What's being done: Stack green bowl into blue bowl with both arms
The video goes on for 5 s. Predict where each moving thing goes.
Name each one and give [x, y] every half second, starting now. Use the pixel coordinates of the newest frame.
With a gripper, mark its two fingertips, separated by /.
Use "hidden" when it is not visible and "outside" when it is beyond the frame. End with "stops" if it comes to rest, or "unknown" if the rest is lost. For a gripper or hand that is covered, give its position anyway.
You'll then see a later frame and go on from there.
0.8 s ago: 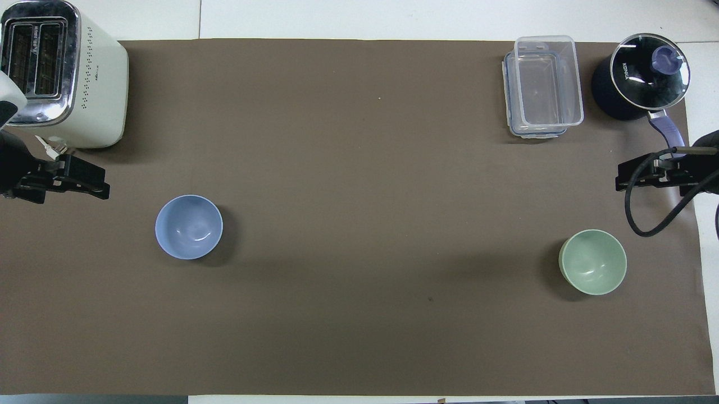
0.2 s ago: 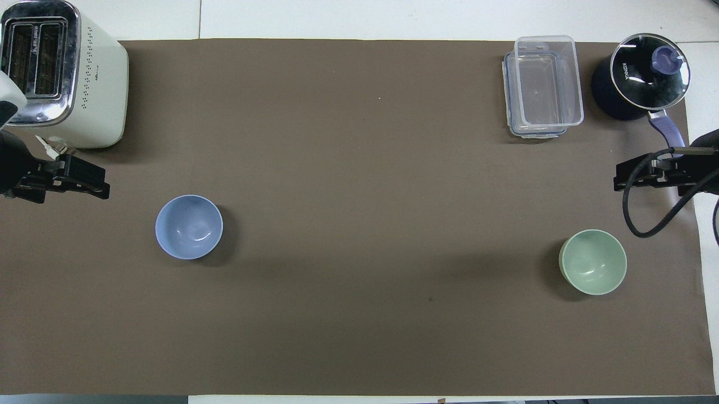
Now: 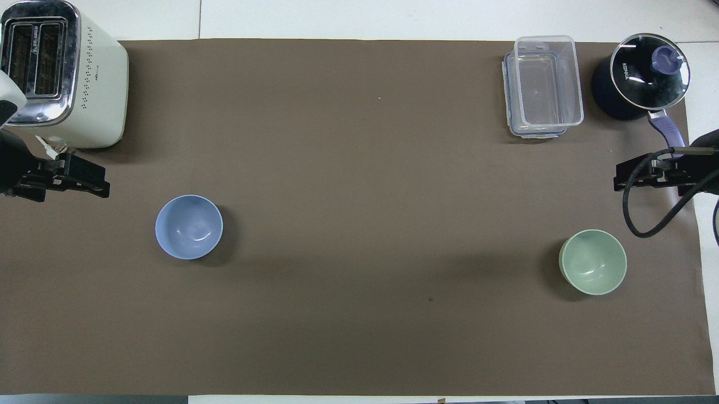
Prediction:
blue bowl: [189, 227] [189, 227] [189, 227] [189, 227] [196, 235] [208, 201] [306, 214] [354, 232] stops
green bowl: [593, 261] [593, 261] [593, 261] [593, 261] [593, 261] [590, 261] [592, 244] [567, 221] [499, 217] [403, 223] [372, 227]
robot's left gripper: [102, 189]/[41, 194] [127, 192]/[74, 196] [166, 219]/[124, 219] [177, 231]/[141, 230] [166, 233]/[164, 233] [161, 205]/[160, 205] [286, 211]/[284, 211] [327, 239]/[326, 239] [330, 225]/[304, 228] [211, 183]/[164, 189] [116, 187]/[63, 190]
robot's right gripper: [680, 188]/[619, 184] [679, 186]/[619, 182] [678, 201]/[624, 196] [663, 229]/[616, 227] [643, 244]/[605, 242] [621, 254]/[605, 253] [620, 245]/[618, 245] [603, 220]/[601, 220] [530, 214]/[528, 214] [430, 220]/[427, 220] [399, 219]/[397, 220]

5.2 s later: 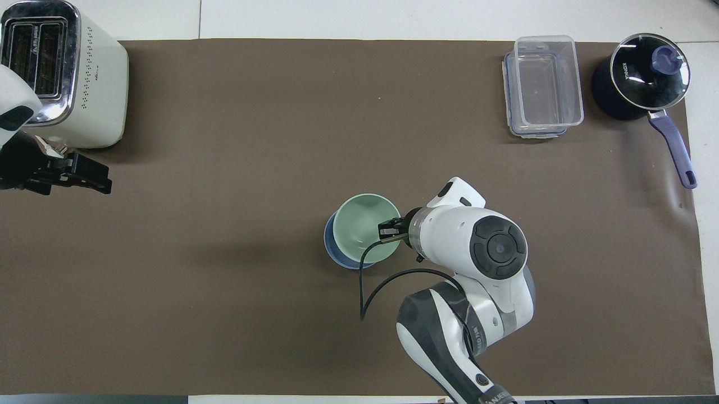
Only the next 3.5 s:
green bowl: [367, 228] [364, 231] [356, 238] stops
robot's left gripper: [104, 186]/[47, 187] [99, 187]/[39, 187] [97, 186]/[37, 187] stops
robot's right gripper: [398, 222]/[396, 222] [394, 226]/[392, 226] [386, 230]/[384, 231] [395, 222]/[374, 226] [473, 209]/[429, 212] [565, 194]/[517, 189] [632, 176]/[577, 168] [646, 173]/[587, 165]

